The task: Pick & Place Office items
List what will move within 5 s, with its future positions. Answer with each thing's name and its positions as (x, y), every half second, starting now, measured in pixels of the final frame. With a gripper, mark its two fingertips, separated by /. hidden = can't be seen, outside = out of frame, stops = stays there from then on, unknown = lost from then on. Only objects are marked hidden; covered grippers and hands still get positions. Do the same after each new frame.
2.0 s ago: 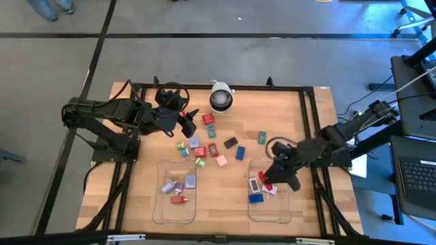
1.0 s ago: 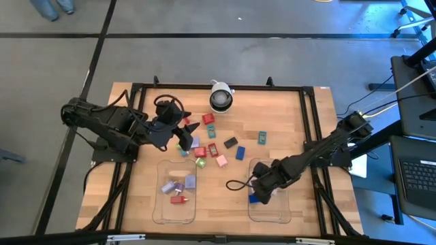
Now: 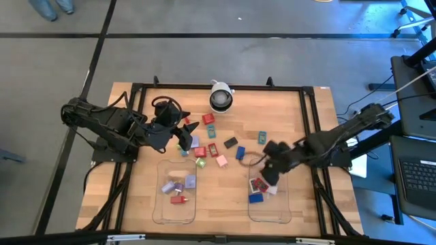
robot's left gripper: (191, 114)/(199, 122) (190, 111)/(198, 120) (188, 106)/(196, 115) (188, 107)/(196, 117) (187, 103)/(196, 113) (189, 102)/(197, 112) (189, 105)/(197, 115) stops
robot's right gripper: (260, 171)/(265, 164) (256, 139)/(265, 132) (255, 124)/(268, 122) (258, 124)/(272, 121) (262, 133)/(275, 132) (262, 129)/(275, 128) (259, 128)/(271, 127) (257, 134)/(270, 133) (257, 136)/(270, 135) (258, 137)/(270, 136) (261, 137)/(266, 137)

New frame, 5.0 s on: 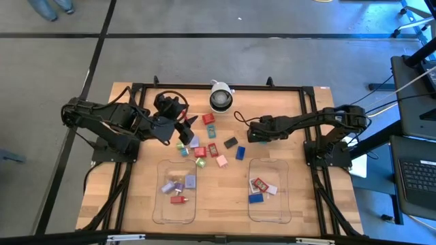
small teal box: (262, 137) hidden (246, 121) (248, 128) (258, 157) (264, 182) (266, 191) (267, 192) (267, 192) (268, 196) (275, 210)
robot's left gripper: (189, 106)/(197, 116) (189, 106)/(197, 116) (189, 106)/(197, 116) (189, 106)/(197, 116) (191, 111)/(198, 120) (192, 117)/(199, 125) (193, 123)/(200, 129) (198, 130)/(205, 137) stops
robot's right gripper: (261, 137)/(266, 137) (256, 128)/(262, 128) (242, 115)/(244, 111) (247, 130)/(246, 122) (258, 160)/(252, 153) (266, 192)/(260, 187) (264, 191)/(263, 185) (264, 194)/(264, 188) (265, 192)/(267, 186) stops

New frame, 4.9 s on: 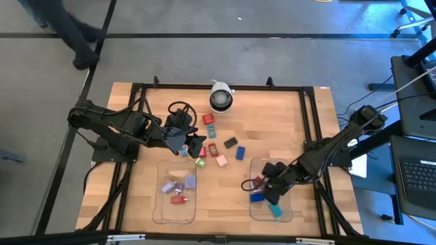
small black box: (231, 142) (231, 142) (231, 142) (231, 142) (231, 142) (231, 142) (231, 142) (231, 142) (231, 142) hidden (234, 108)
robot's left gripper: (198, 130)/(206, 137) (198, 126)/(206, 133) (201, 123)/(208, 131) (206, 130)/(212, 139) (199, 120)/(206, 129) (192, 113)/(199, 122) (187, 112)/(193, 121) (184, 110)/(191, 119) (183, 106)/(191, 113) stops
robot's right gripper: (262, 192)/(266, 184) (262, 185)/(265, 176) (258, 167)/(261, 160) (254, 152)/(258, 146) (247, 142)/(252, 137) (234, 150)/(236, 141) (229, 148)/(227, 137) (230, 149)/(227, 139) (231, 147)/(230, 140) (229, 142)/(229, 136) (227, 115)/(230, 108)

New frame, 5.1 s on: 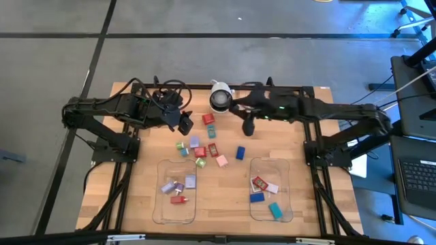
small black box: (234, 108) (237, 112) (247, 129) (264, 160) (269, 182) hidden hidden hidden hidden (268, 197) (268, 197)
robot's left gripper: (183, 104)/(191, 112) (183, 101)/(192, 109) (184, 103)/(192, 111) (189, 103)/(198, 109) (199, 122)/(207, 129) (202, 133)/(210, 140) (202, 135)/(209, 143) (202, 136)/(209, 144) (190, 131)/(200, 139) (185, 128)/(198, 133) (187, 133)/(198, 139)
robot's right gripper: (229, 111)/(232, 103) (234, 114)/(236, 105) (245, 130)/(246, 121) (264, 167)/(263, 160) (270, 186)/(273, 179) (271, 194)/(274, 187) (267, 193)/(270, 186) (264, 195)/(268, 183) (269, 191)/(272, 178) (266, 174)/(271, 161) (266, 170)/(270, 157)

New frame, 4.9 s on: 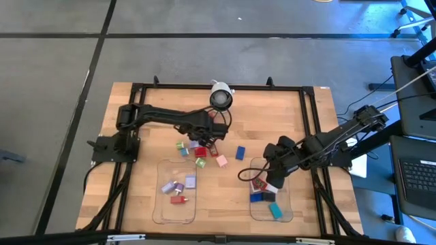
lavender charger plug: (194, 142) (194, 142) (194, 142) (194, 142) hidden (217, 118) (220, 124) (217, 140) (207, 161) (189, 184) (176, 186)
robot's left gripper: (186, 133)/(197, 140) (188, 139)/(199, 144) (189, 141)/(200, 145) (189, 139)/(200, 144) (194, 134)/(201, 137) (213, 114)/(220, 118) (223, 120)/(228, 129) (221, 131)/(224, 142) (211, 152)/(213, 165) (191, 185)/(192, 196) (169, 182)/(176, 188)
robot's right gripper: (266, 170)/(270, 158) (266, 170)/(270, 157) (265, 168)/(269, 155) (262, 163)/(268, 150) (261, 161)/(267, 149) (258, 160)/(264, 148) (257, 158)/(263, 146) stops

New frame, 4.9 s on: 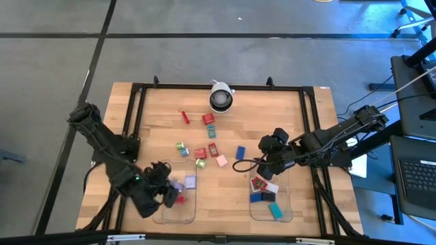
robot's left gripper: (171, 183)/(178, 189) (170, 185)/(177, 191) (174, 184)/(181, 191) (175, 184)/(182, 191) (177, 183)/(183, 190) (177, 183)/(186, 191) (181, 173)/(190, 180) (186, 128)/(196, 135) (178, 118)/(189, 121) (181, 114)/(192, 115) (184, 120)/(191, 120)
robot's right gripper: (255, 158)/(261, 146) (254, 158)/(260, 146) (253, 159)/(259, 147) (253, 159)/(259, 147) (253, 159)/(259, 146) (253, 159)/(259, 146) (253, 159)/(259, 146) (253, 158)/(259, 145) (250, 144)/(258, 132) (250, 135)/(258, 124) (252, 129)/(258, 117)

